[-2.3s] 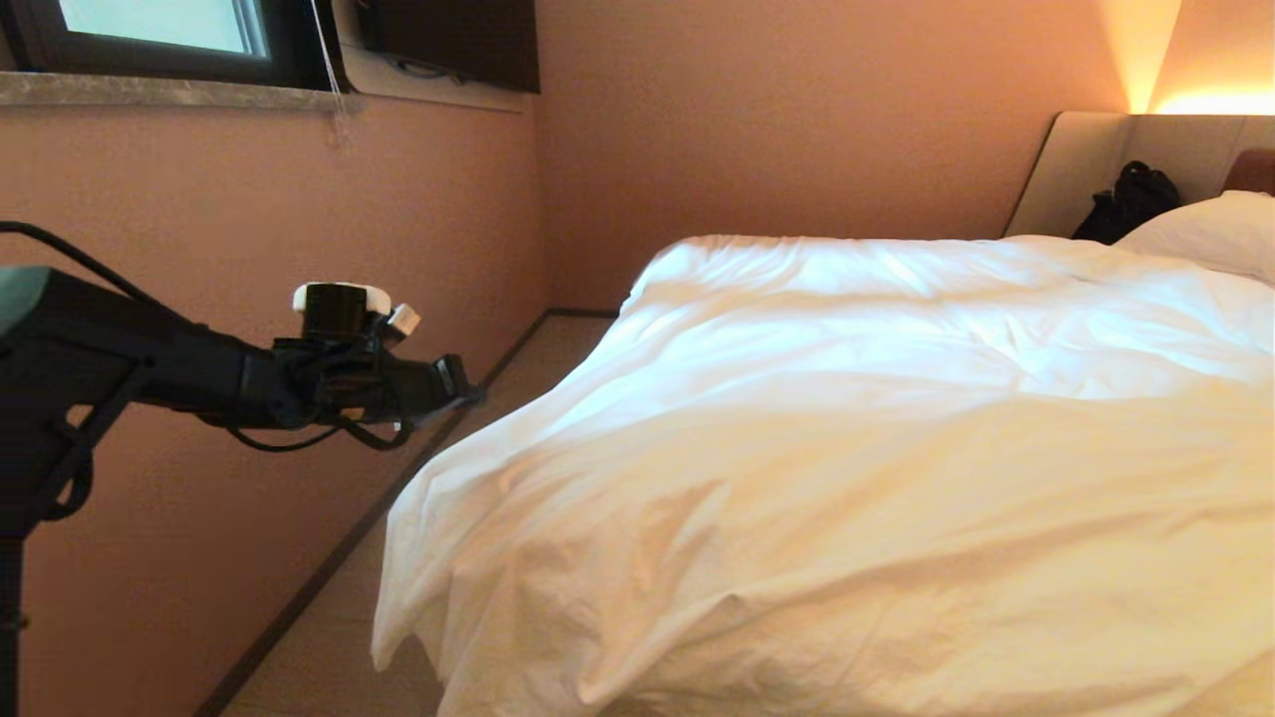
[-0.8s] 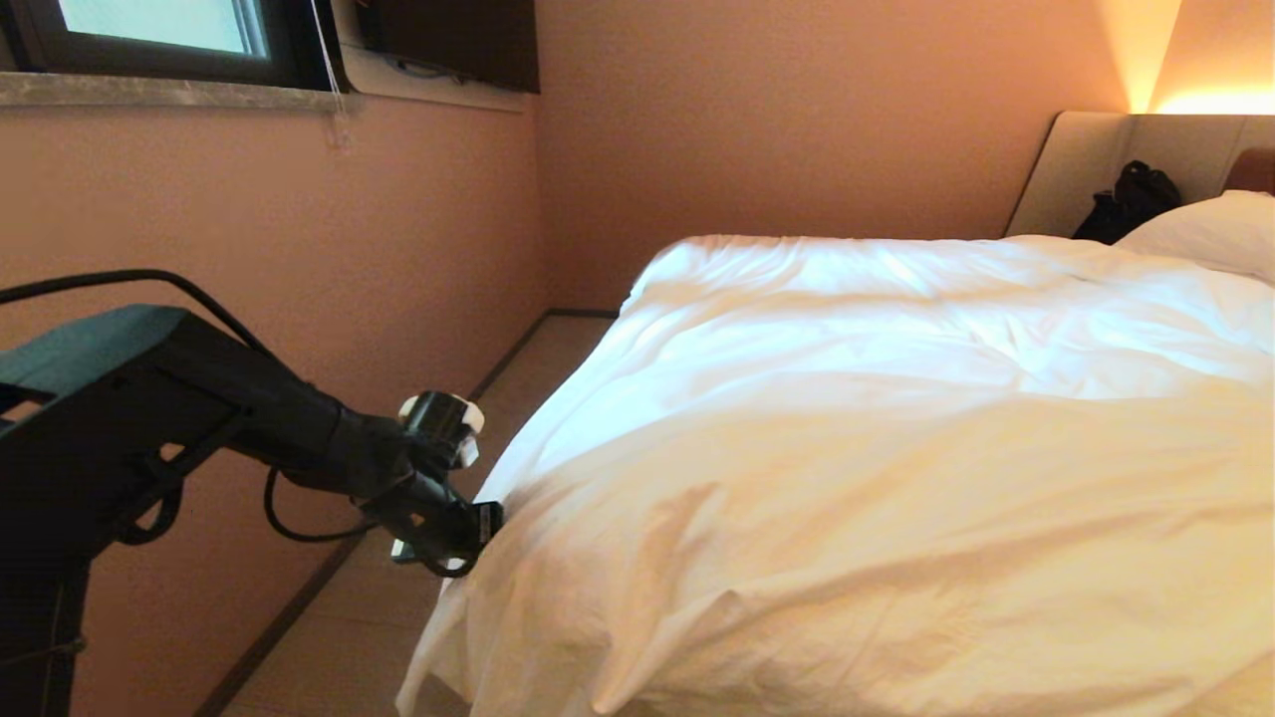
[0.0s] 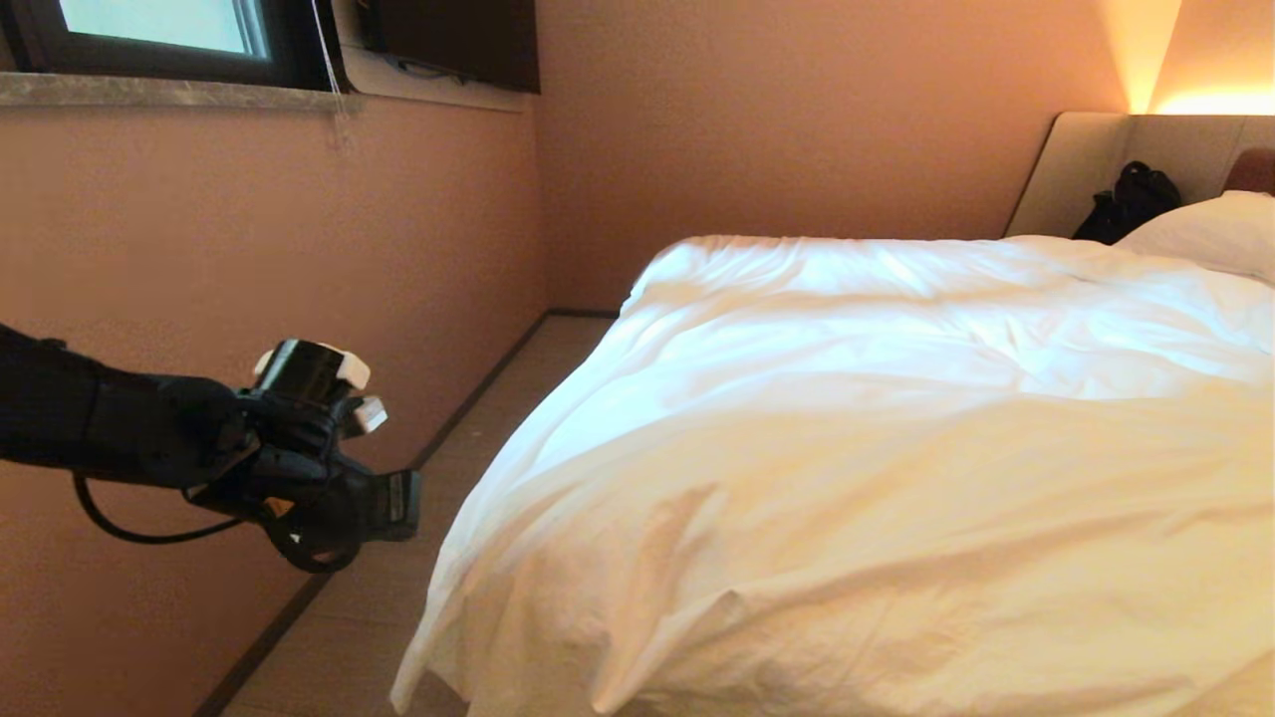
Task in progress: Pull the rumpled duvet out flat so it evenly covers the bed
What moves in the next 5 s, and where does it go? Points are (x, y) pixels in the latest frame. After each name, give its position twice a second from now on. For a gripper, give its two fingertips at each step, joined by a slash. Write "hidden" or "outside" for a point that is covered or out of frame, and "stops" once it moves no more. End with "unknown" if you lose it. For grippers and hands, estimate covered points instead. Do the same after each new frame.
robot's left gripper: (393, 534)/(396, 534) (418, 549)/(421, 548) (429, 572)/(432, 571) (441, 591)/(443, 590) (431, 596)/(433, 595) (375, 572)/(378, 571) (268, 623)/(272, 622) outside outside outside outside

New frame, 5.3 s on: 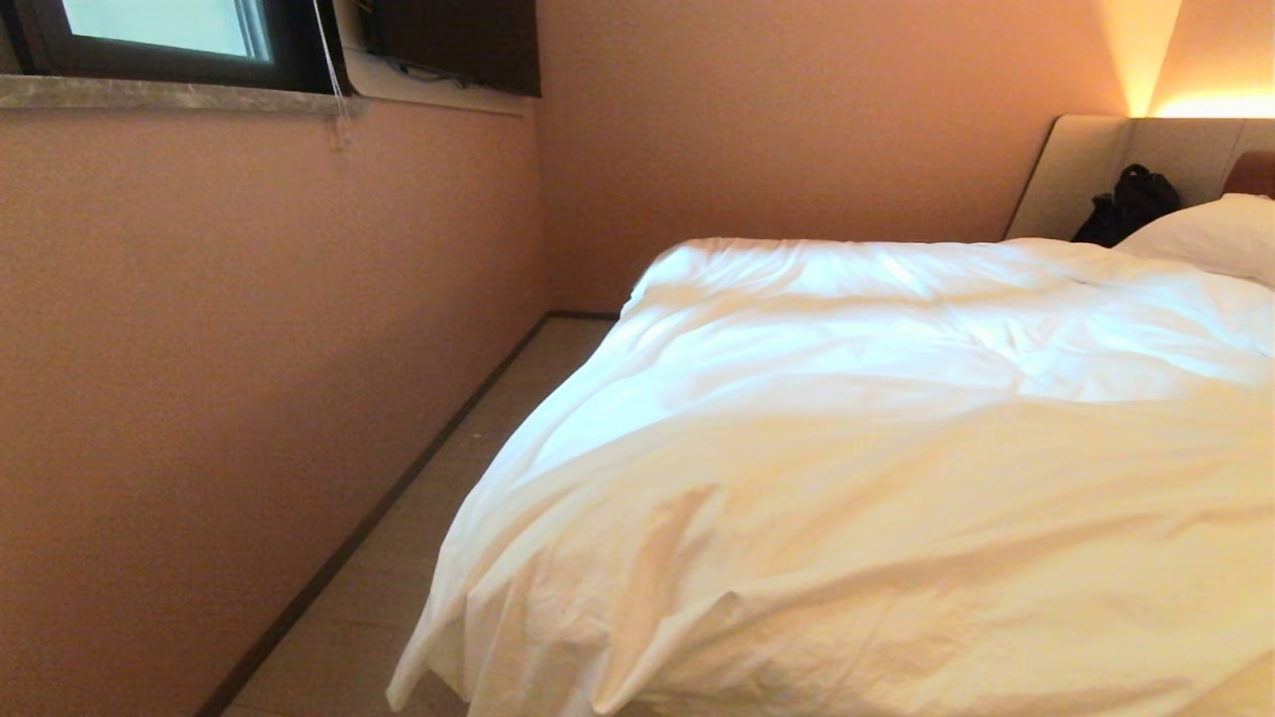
robot's left gripper: outside outside outside outside outside outside outside outside (7, 682)/(9, 684) outside outside

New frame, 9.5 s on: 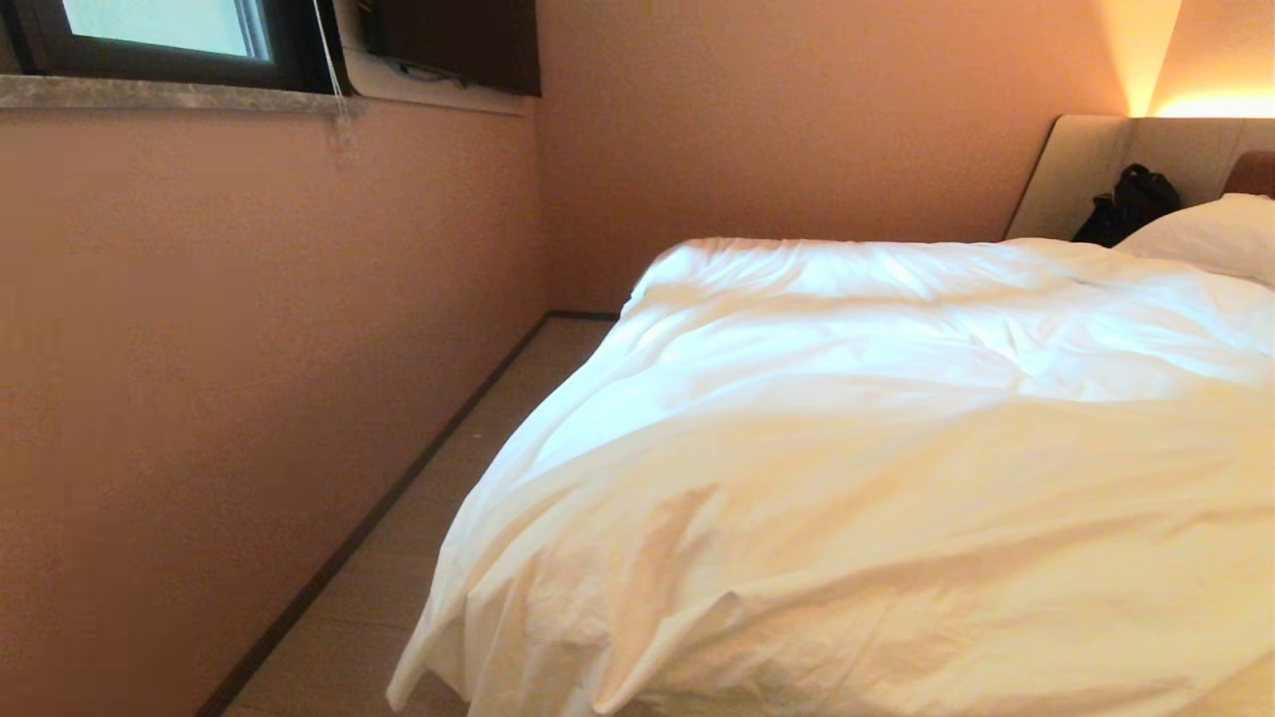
white duvet: (877, 484) (877, 484) (877, 484) (877, 483) (883, 469) (889, 455) stops
robot's left gripper: outside outside outside outside outside outside outside outside outside (281, 600)/(284, 602) (419, 557)/(421, 560)

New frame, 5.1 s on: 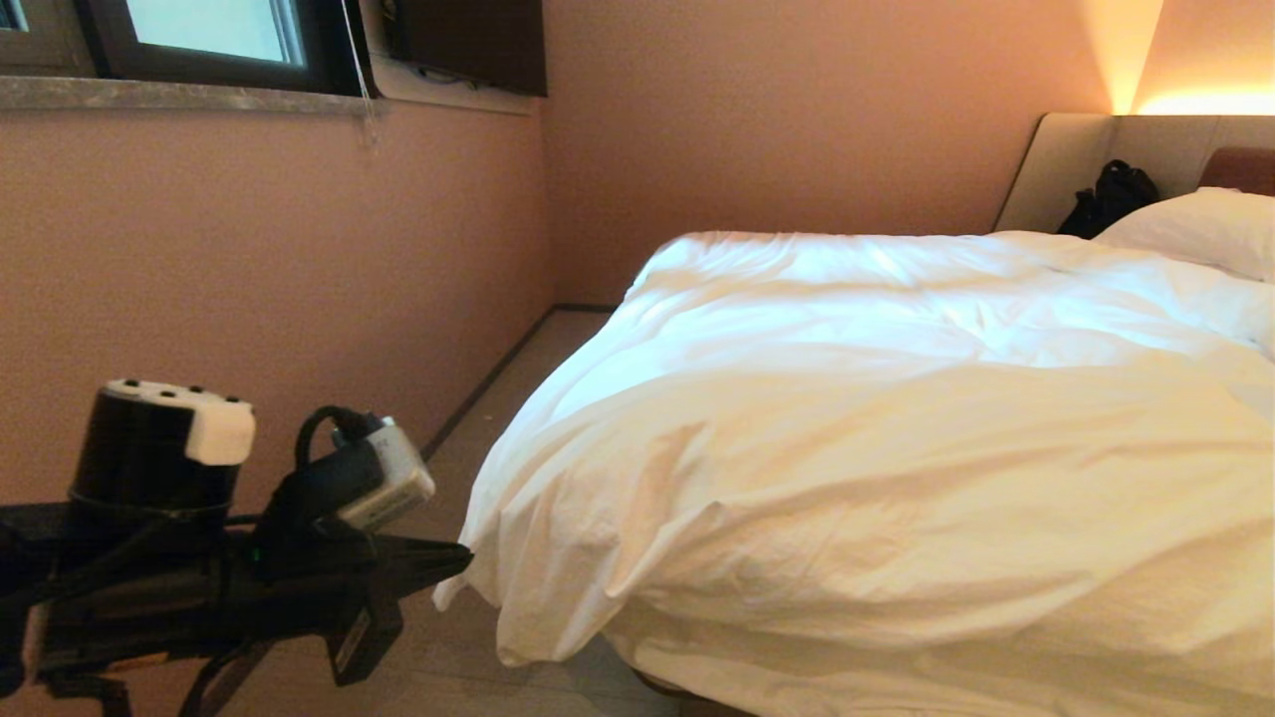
robot's left gripper: (451, 551)/(453, 554) (532, 607)/(533, 610) (555, 629)/(556, 633) (603, 644)/(604, 647) (650, 662)/(651, 665) (646, 668)/(647, 671) (645, 674)/(646, 677) (645, 676)/(646, 679) (642, 642)/(665, 703) (637, 629)/(671, 715) (633, 621)/(672, 715)

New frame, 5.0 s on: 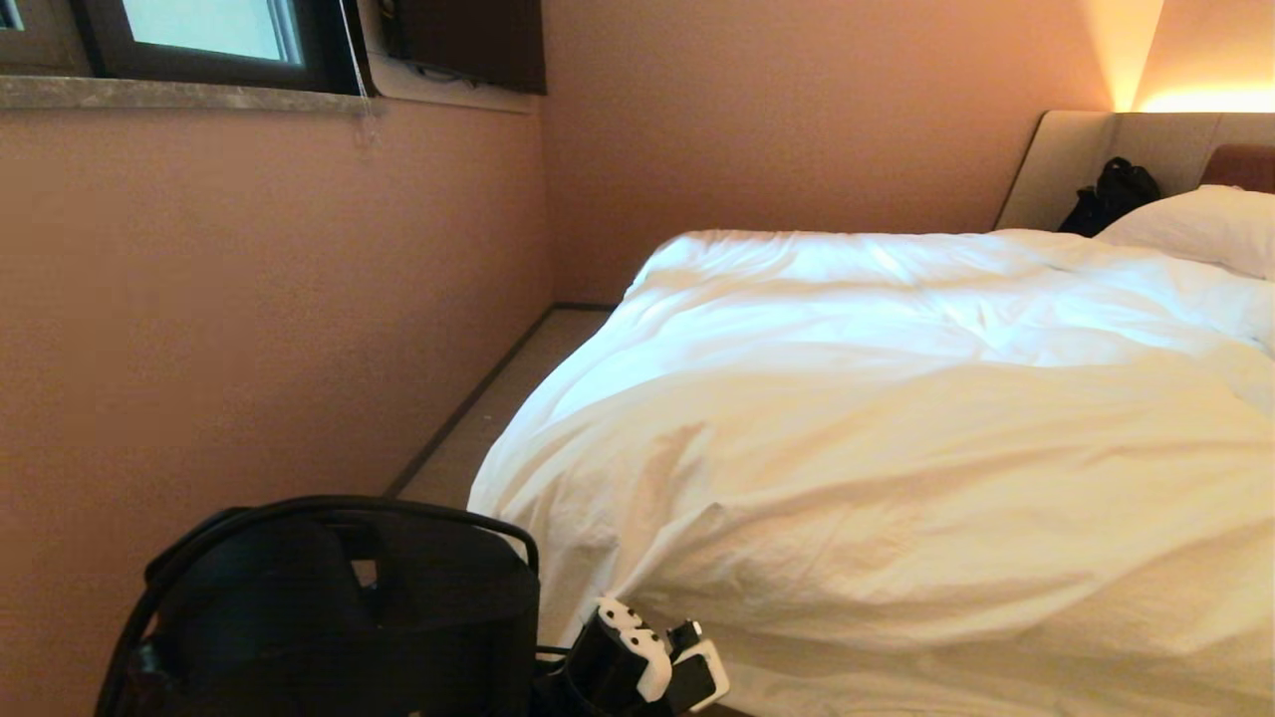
robot's left gripper: (633, 621)/(672, 715) (632, 617)/(672, 714) (632, 616)/(673, 713) (633, 612)/(675, 706) (636, 609)/(678, 701) (644, 595)/(688, 683) (644, 589)/(689, 673) (627, 581)/(674, 659) (632, 586)/(678, 663) (637, 575)/(684, 647) (635, 563)/(684, 628)

